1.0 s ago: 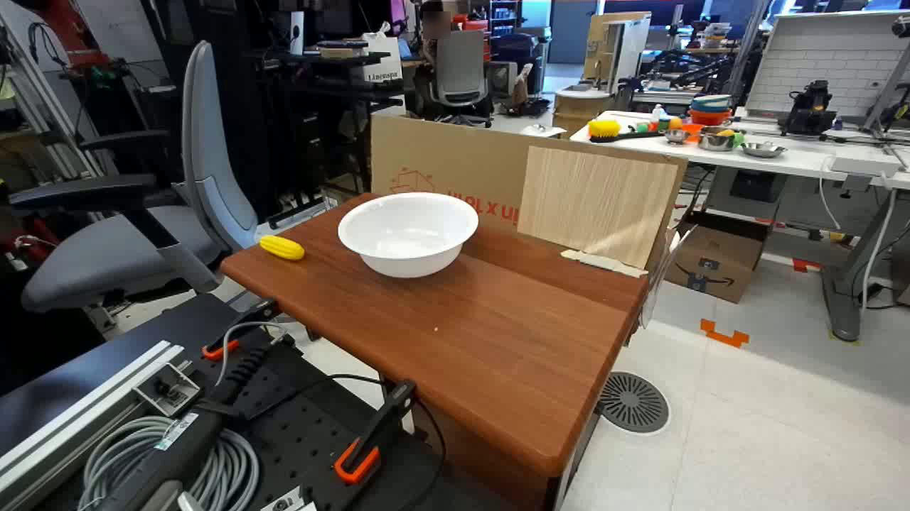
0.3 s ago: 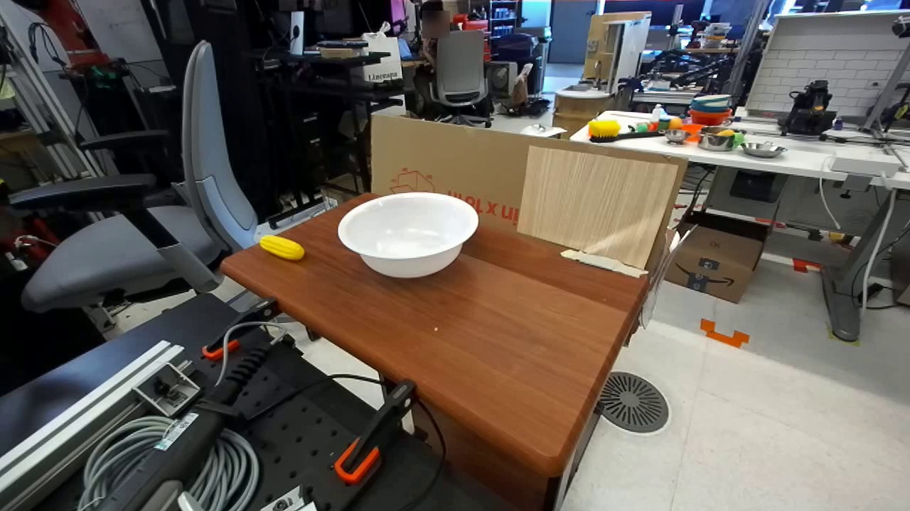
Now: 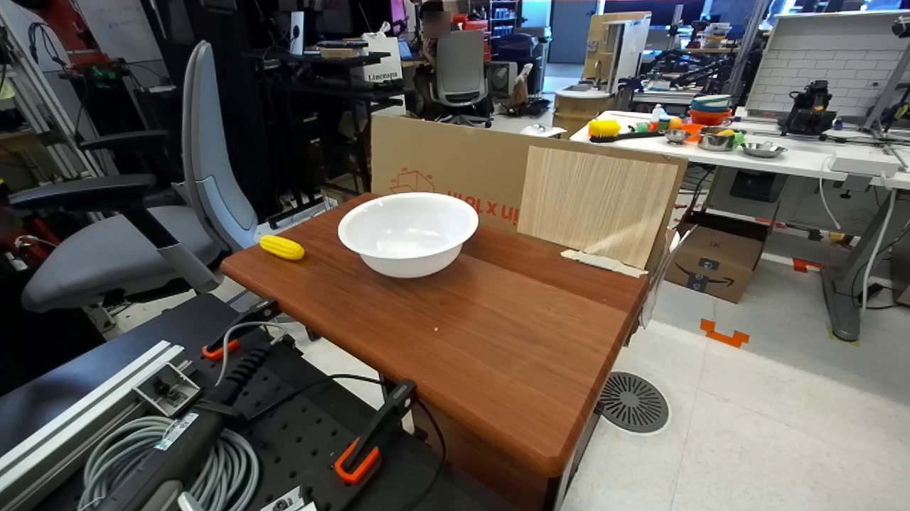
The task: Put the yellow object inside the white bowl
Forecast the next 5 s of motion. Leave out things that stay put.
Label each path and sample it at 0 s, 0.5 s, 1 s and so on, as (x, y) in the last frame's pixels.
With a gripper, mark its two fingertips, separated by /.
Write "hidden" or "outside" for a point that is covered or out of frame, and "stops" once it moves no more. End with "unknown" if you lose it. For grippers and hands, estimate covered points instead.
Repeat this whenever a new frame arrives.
gripper: (221, 7)/(185, 39) (256, 7)/(200, 47) (329, 41)/(264, 71) (329, 48)/(263, 73) (315, 70)/(252, 92) (268, 93)/(214, 121) (249, 104)/(190, 126) (258, 146)/(192, 148) (289, 196)/(230, 188) (290, 202)/(234, 196) (293, 226)/(238, 227)

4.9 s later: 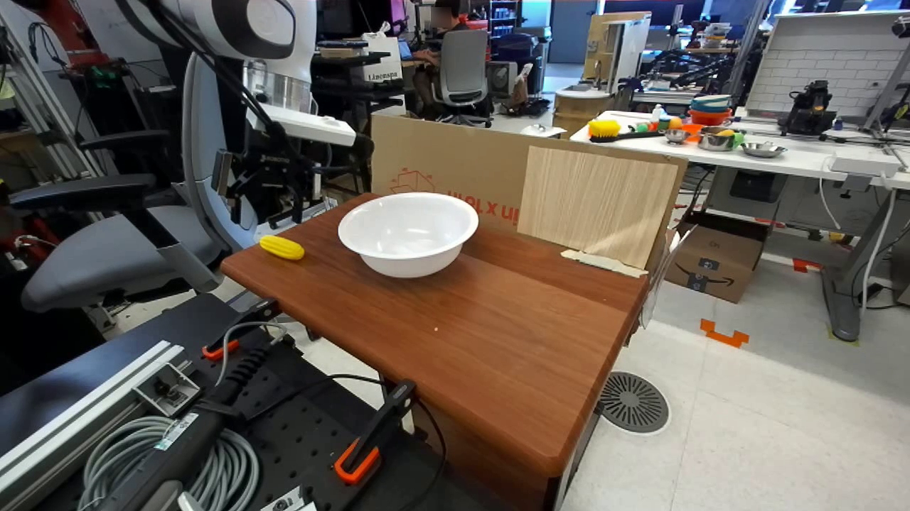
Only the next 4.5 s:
yellow toy corn: (282, 247) (282, 247) (282, 247) (280, 248) (272, 254) (249, 206) (333, 187) (382, 186) (393, 226) (393, 251)
gripper: (295, 221)/(240, 222) (286, 246)/(234, 252) (295, 242)/(243, 248) (290, 244)/(249, 249) (282, 256)/(263, 258) (256, 207)/(235, 208) (345, 194)/(323, 192) (396, 195)/(376, 191) (404, 209)/(386, 204) (417, 219)/(376, 204)

